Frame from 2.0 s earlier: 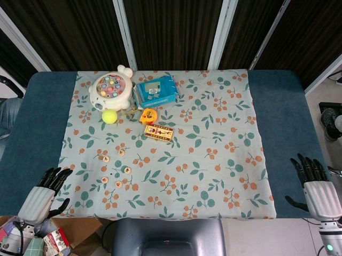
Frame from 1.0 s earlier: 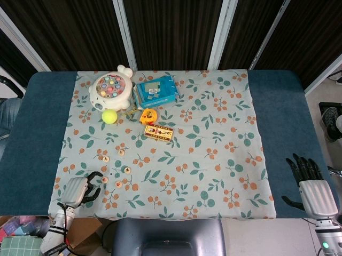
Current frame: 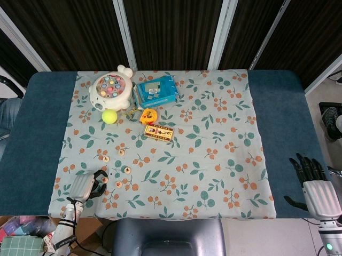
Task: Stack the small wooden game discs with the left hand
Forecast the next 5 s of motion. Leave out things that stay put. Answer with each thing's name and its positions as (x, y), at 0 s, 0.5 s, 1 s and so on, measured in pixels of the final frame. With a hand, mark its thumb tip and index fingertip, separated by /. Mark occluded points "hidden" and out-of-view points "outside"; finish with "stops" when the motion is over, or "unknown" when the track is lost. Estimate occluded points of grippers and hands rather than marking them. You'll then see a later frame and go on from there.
wooden disc with red character: (105, 180) (105, 181) (113, 172) (123, 169) (126, 169) stops
left robot hand: (105, 184)/(107, 176) (106, 185)/(107, 177) (113, 175)/(115, 169) (123, 173)/(125, 165) (127, 173)/(128, 166) (127, 174)/(129, 166) (127, 173)/(130, 163) (119, 185)/(122, 174) (117, 189)/(120, 179) stops

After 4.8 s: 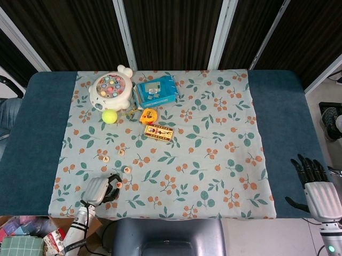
wooden disc with red character: (119, 185) (118, 185) (119, 177) (122, 167) (126, 170) stops
left robot hand: (118, 189)/(121, 181) (118, 188)/(121, 181) (119, 181)/(121, 174) (122, 171)/(124, 164) (126, 173)/(128, 166) (126, 173)/(128, 165) (120, 165)/(122, 155) (111, 163)/(113, 154) (108, 164)/(109, 154) (107, 164)/(108, 156) (107, 164)/(108, 157)

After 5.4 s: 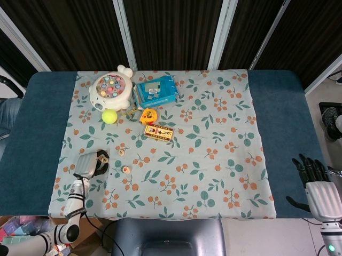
wooden disc with black character: (105, 160) (103, 160) (103, 160) (104, 158) (119, 164) (125, 168) stops
left robot hand: (107, 164)/(108, 157) (104, 164)/(105, 157) (104, 164)/(105, 157) (106, 162)/(107, 154) (120, 167)/(122, 160) (126, 172)/(128, 164) (126, 172)/(128, 165) (125, 170)/(127, 161) (118, 158)/(120, 148) (118, 154)/(120, 145) (121, 157)/(123, 148)

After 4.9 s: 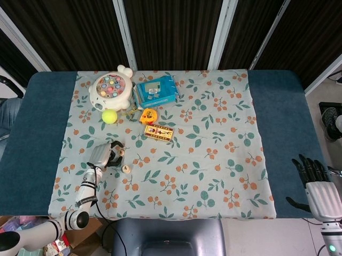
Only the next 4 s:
wooden disc with black character: (121, 153) (121, 153) (122, 153) (122, 153) (125, 166) stops
left robot hand: (121, 157)/(123, 147) (121, 157)/(123, 150) (122, 157)/(123, 150) (122, 156)/(124, 149) (125, 170)/(127, 162) (125, 171)/(127, 163) (125, 171)/(128, 161) (106, 177)/(109, 159) (79, 189)/(81, 163)

